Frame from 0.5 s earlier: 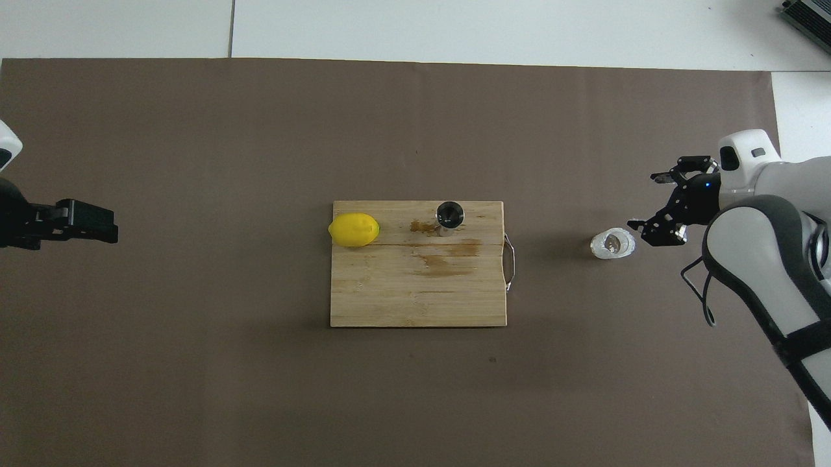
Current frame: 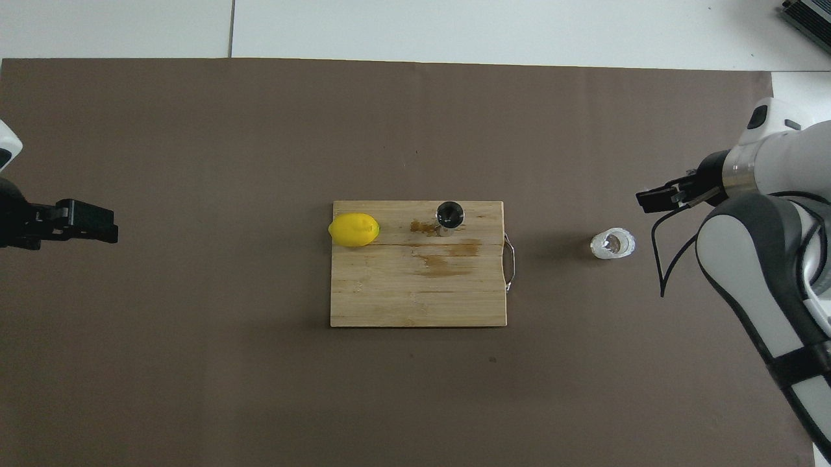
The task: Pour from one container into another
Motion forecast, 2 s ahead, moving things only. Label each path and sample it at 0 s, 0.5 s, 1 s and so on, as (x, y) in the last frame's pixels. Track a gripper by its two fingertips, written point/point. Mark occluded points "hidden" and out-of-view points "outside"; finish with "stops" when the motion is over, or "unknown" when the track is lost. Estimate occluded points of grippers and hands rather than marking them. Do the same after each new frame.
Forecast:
robot's right gripper: (683, 176)/(637, 198) (739, 212)/(678, 214) (762, 231)/(696, 231) stops

